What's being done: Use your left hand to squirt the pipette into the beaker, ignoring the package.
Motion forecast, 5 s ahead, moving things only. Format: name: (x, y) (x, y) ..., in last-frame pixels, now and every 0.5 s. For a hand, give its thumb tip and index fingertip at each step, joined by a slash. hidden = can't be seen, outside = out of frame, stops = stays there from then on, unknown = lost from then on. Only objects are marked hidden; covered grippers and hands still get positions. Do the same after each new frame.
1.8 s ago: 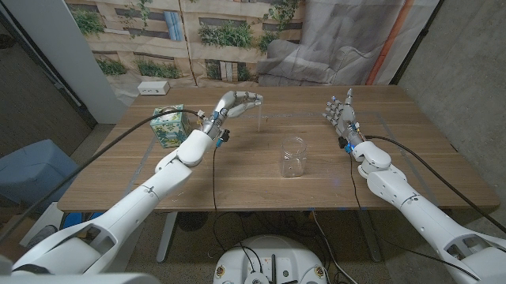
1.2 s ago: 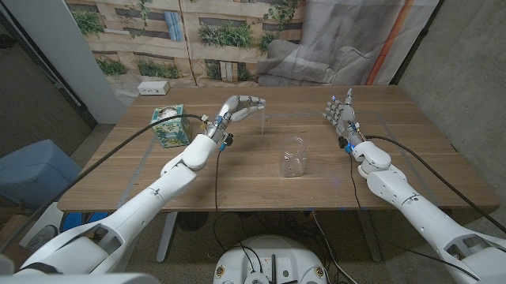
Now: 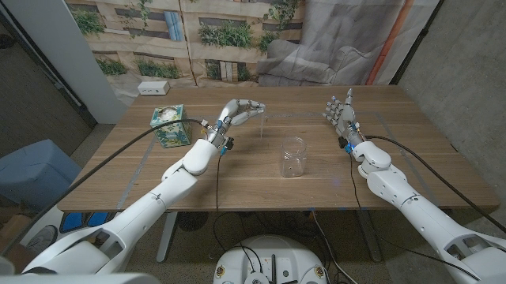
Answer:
clear plastic pipette: (263, 121) (261, 122) (259, 123) (258, 123) (257, 123) (256, 122) (257, 122) (258, 122) (258, 120) (256, 116) (253, 116)

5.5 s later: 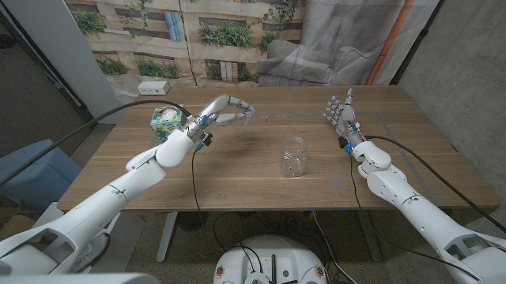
clear plastic pipette: (247, 119) (244, 126) (240, 131) (237, 131) (230, 134) (221, 140) (213, 148) (210, 155) stops
left robot hand: (251, 114)/(254, 110) (246, 121)/(249, 118) (241, 129)/(245, 124) (237, 130)/(241, 125) (231, 133)/(235, 129) (222, 140)/(227, 136) (217, 148)/(221, 144) (214, 152)/(218, 148) (214, 154)/(219, 142) (218, 156)/(223, 137) (222, 157)/(226, 135)

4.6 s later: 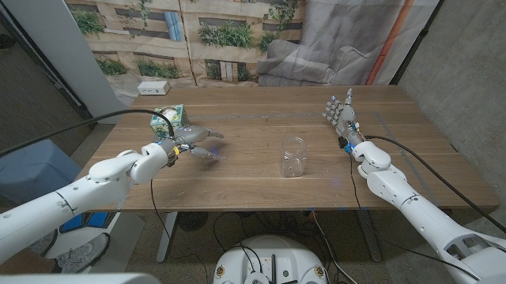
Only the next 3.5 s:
left robot hand: (218, 156)/(224, 136) (223, 158)/(226, 135) (224, 142)/(226, 122) (224, 130)/(222, 114) (222, 119)/(218, 107) (220, 111)/(215, 104) (218, 107)/(212, 103) (214, 110)/(210, 109)

